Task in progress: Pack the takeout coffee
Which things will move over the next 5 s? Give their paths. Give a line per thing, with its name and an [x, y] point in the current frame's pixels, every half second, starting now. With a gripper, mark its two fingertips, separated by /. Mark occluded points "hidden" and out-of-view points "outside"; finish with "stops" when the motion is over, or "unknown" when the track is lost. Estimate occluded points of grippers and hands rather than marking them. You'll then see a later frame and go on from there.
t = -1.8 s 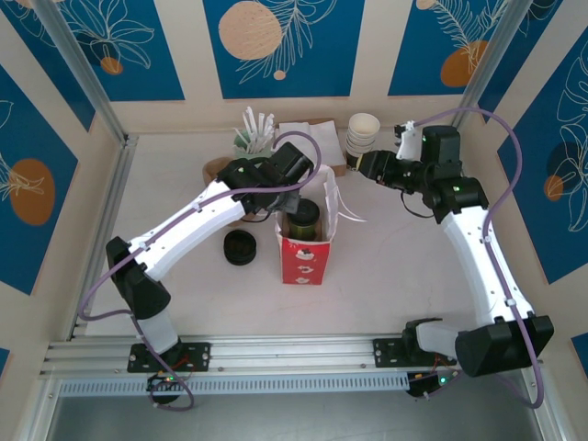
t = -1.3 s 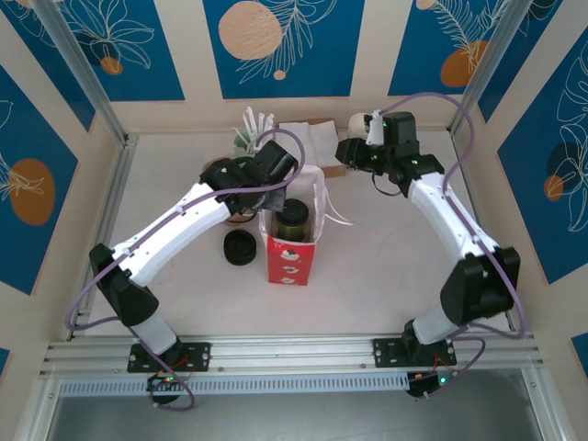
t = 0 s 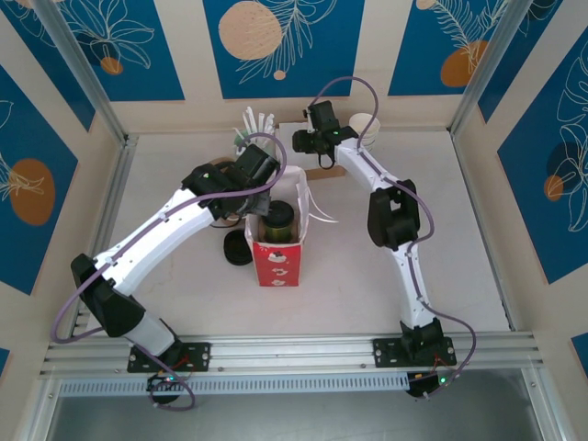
white napkin: [310, 145] [309, 145] [309, 145] [308, 145] [306, 144] [303, 120] [301, 92] [300, 107] [271, 156] [264, 184] [268, 202]
robot's left gripper: [252, 197]/[254, 198] [249, 197]/[261, 198] [248, 195]/[262, 196] [247, 194]/[262, 196] [247, 194]/[261, 196] [246, 192]/[261, 194] [243, 177]/[266, 180] [225, 170]/[251, 171] [201, 181]/[228, 182] [191, 183]/[218, 182] [199, 185]/[225, 185]
robot's right gripper: [299, 142]/[312, 141] [299, 145]/[317, 143] [304, 148]/[321, 145] [307, 147]/[315, 145] [307, 146]/[309, 145] [307, 124]/[307, 124] [310, 90]/[310, 90] [315, 107]/[315, 107] [281, 156]/[281, 156] [273, 176]/[273, 176] [277, 201]/[277, 201]

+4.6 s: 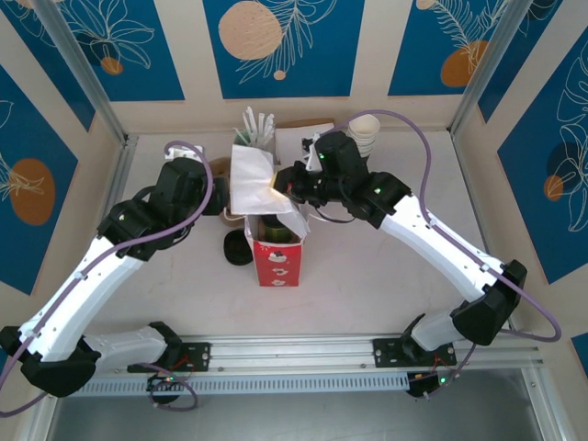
white napkin: [264, 188] [269, 206] [275, 213] stops
robot's left gripper: [191, 183]/[218, 183] [201, 185]/[227, 185] [204, 186]/[230, 186] [205, 186]/[231, 186] [206, 186]/[233, 186] [206, 189]/[232, 189] [202, 191]/[229, 191] [201, 189]/[228, 188] [181, 173]/[221, 172] [155, 206]/[194, 200] [150, 223]/[185, 216]
robot's right gripper: [274, 184]/[274, 184] [276, 203]/[276, 203] [280, 213]/[281, 213] [286, 215]/[286, 215] [275, 208]/[285, 205] [260, 198]/[269, 196] [261, 208]/[269, 206] [260, 201]/[270, 199] [303, 155]/[319, 152] [377, 183]/[403, 188] [385, 215]/[416, 220]

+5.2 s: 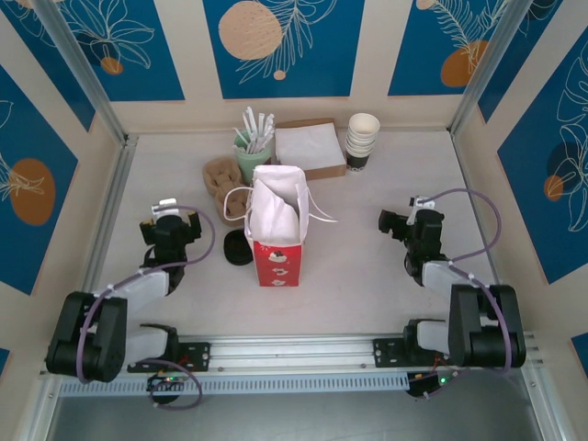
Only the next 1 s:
robot's left gripper: [153, 221]/[186, 214] [167, 218]/[199, 216] [171, 211]/[203, 211]
robot's right gripper: [388, 212]/[419, 217] [369, 210]/[398, 209] [370, 205]/[400, 204]

